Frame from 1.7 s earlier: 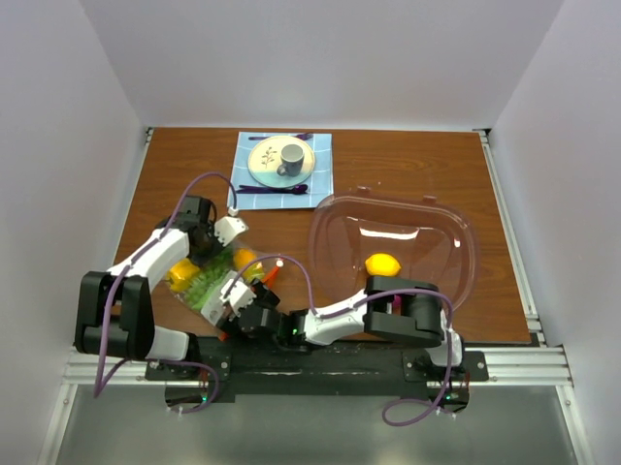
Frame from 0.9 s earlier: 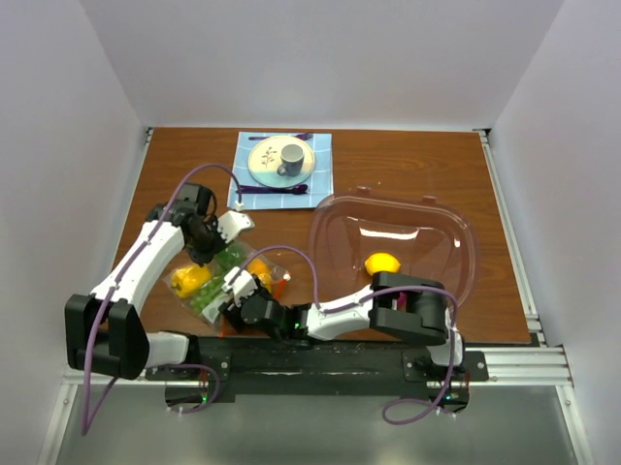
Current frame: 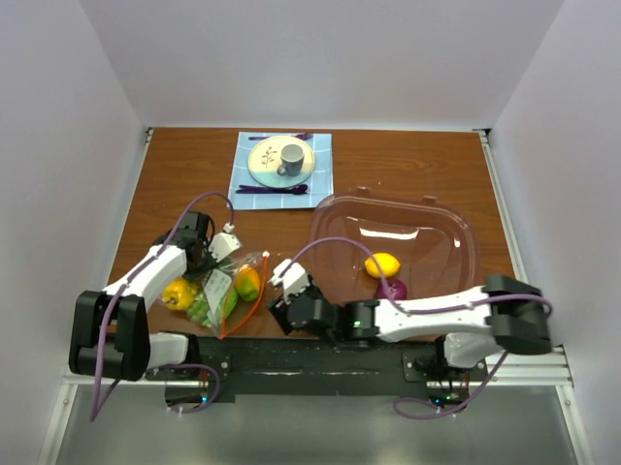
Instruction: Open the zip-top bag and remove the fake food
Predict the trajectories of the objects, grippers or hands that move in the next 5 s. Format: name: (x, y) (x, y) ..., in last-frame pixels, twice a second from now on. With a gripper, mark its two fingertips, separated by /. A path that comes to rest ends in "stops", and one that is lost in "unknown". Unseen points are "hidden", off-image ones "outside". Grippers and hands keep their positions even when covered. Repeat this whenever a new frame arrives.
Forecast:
orange-green mango: (247, 284) (249, 283) (249, 282) (249, 282) hidden (263, 283) (306, 272) (348, 262) (353, 263) stops
robot's right gripper: (275, 308)/(294, 291) (339, 247)/(363, 241) (274, 274)/(305, 253) (240, 308)/(262, 280) (233, 294)/(252, 274) (257, 297)/(269, 284) (328, 245)/(347, 238) (299, 268)/(331, 248) (241, 320)/(258, 292) (218, 314)/(236, 282) (211, 316)/(222, 283)

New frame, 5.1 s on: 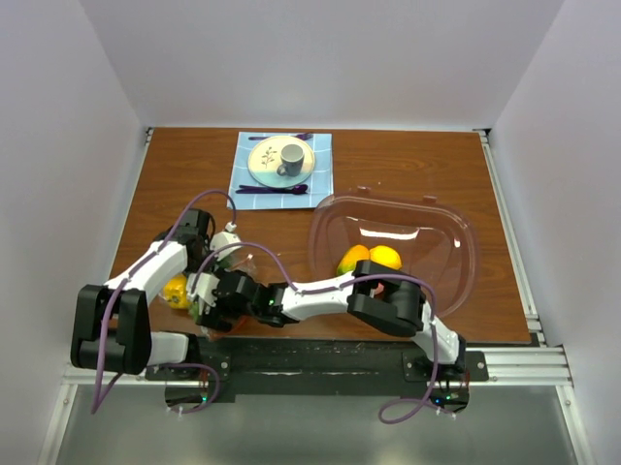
clear zip-top bag with orange zipper: (211, 292) (217, 292) (220, 293) (229, 297) (237, 296) (241, 296) (237, 278) (229, 284) (221, 292) (216, 297) (216, 298)
green bell pepper: (219, 272) (219, 272) (219, 272) (232, 269) (245, 271) (249, 274) (255, 267) (248, 263) (241, 270) hidden (239, 283)
bunch of green grapes: (202, 306) (209, 305) (212, 303) (221, 303) (232, 305) (238, 305) (236, 293) (226, 293) (220, 299) (218, 308) (220, 307)
yellow bell pepper: (178, 292) (182, 292) (185, 293) (198, 290) (212, 287) (218, 290) (221, 270) (201, 281) (190, 290) (187, 296) (187, 296)
robot's left gripper: (191, 271)/(191, 271) (193, 272)/(193, 272) (194, 272)/(194, 272) (200, 272)/(200, 272) (218, 253)/(218, 253) (218, 268)/(218, 268) (225, 248)/(225, 248) (205, 267)/(205, 267) (204, 271)/(204, 271) (205, 278)/(205, 278) (206, 278)/(206, 278)
robot's right gripper: (210, 320)/(219, 287) (238, 319)/(244, 297) (244, 314)/(251, 295) (260, 290)/(264, 284) (311, 221)/(319, 217) (338, 224)/(374, 217) (313, 242)/(346, 228) (282, 297)/(300, 279) (258, 309)/(276, 288) (232, 301)/(258, 276) (240, 302)/(264, 281)

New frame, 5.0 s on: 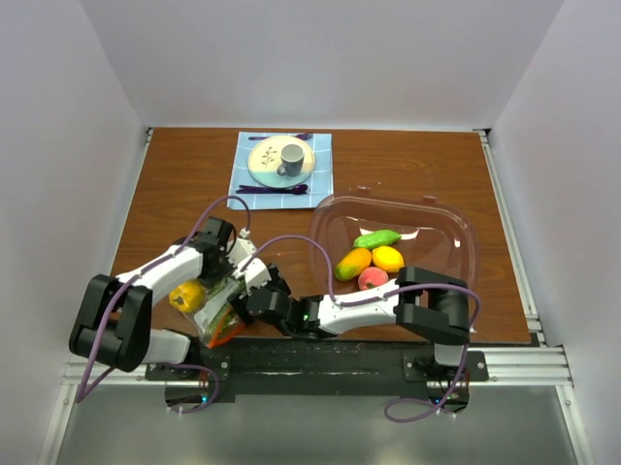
green bell pepper: (239, 283) (239, 283) (241, 282) (242, 283) (242, 285) (242, 286) (248, 288) (297, 280) (353, 238) (367, 222) (370, 223)
robot's right gripper: (239, 303)/(263, 283) (239, 316)/(263, 296) (240, 310)/(264, 292) (236, 317)/(262, 296) (232, 315)/(259, 294) (229, 303)/(256, 283) (249, 303)/(265, 290) (291, 320)/(306, 305) (337, 252)/(371, 246) (290, 278)/(316, 260) (244, 339)/(259, 316)

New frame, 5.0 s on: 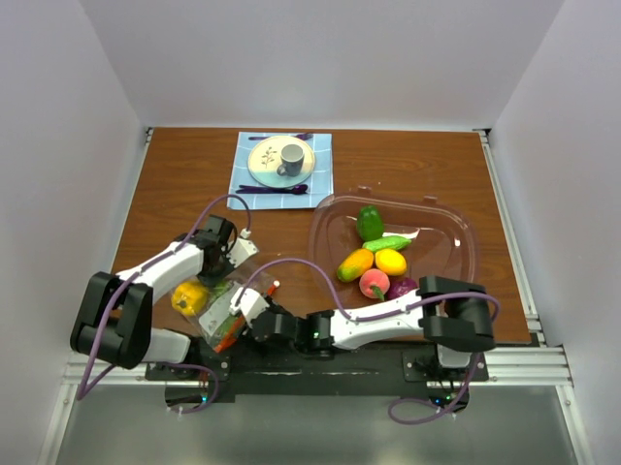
clear zip-top bag with orange zipper: (225, 302) (221, 301) (222, 302) (223, 302) (226, 300) (230, 291) (231, 288) (235, 290) (237, 290) (238, 280) (239, 278)
bunch of green grapes: (222, 304) hidden hidden hidden (304, 295) hidden (391, 264) (390, 264) (388, 265) stops
yellow bell pepper: (189, 297) (188, 298) (188, 298) (188, 298) (191, 297) (203, 294) (206, 296) (212, 300) (213, 301) (220, 284) (232, 284)
robot's left gripper: (208, 281)/(208, 281) (208, 282)/(208, 282) (207, 283)/(207, 283) (206, 282)/(206, 282) (209, 280)/(209, 280) (217, 257)/(225, 267) (164, 262)/(176, 272) (177, 275)/(187, 286) (178, 272)/(193, 296) (192, 274)/(192, 274) (198, 267)/(198, 267)
robot's right gripper: (248, 338)/(262, 317) (221, 331)/(239, 306) (228, 312)/(229, 312) (257, 311)/(257, 311) (309, 293)/(309, 293) (371, 249)/(373, 248) (351, 254)/(385, 244) (295, 298)/(318, 279) (286, 305)/(309, 285) (284, 306)/(307, 285) (311, 287)/(340, 269)

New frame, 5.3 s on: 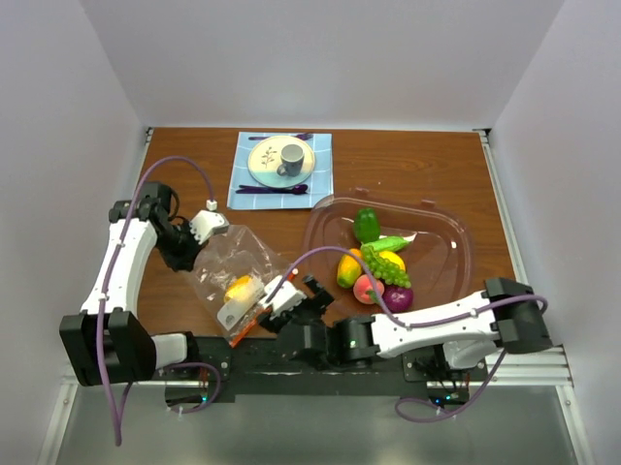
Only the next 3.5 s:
yellow bell pepper: (240, 291) (243, 292) (240, 291) (238, 289) (245, 288) (260, 286) hidden (302, 264)
robot's left gripper: (192, 268)/(192, 268) (170, 265)/(190, 290) (171, 218)/(192, 248) (202, 260)/(218, 284) (208, 262)/(224, 286) (221, 269)/(235, 296) (223, 274)/(236, 301) (216, 262)/(234, 287)
robot's right gripper: (277, 302)/(305, 278) (258, 324)/(280, 298) (260, 320)/(282, 298) (263, 320)/(283, 298) (252, 314)/(273, 293) (247, 309)/(272, 286) (248, 308)/(268, 289) (265, 301)/(287, 280)

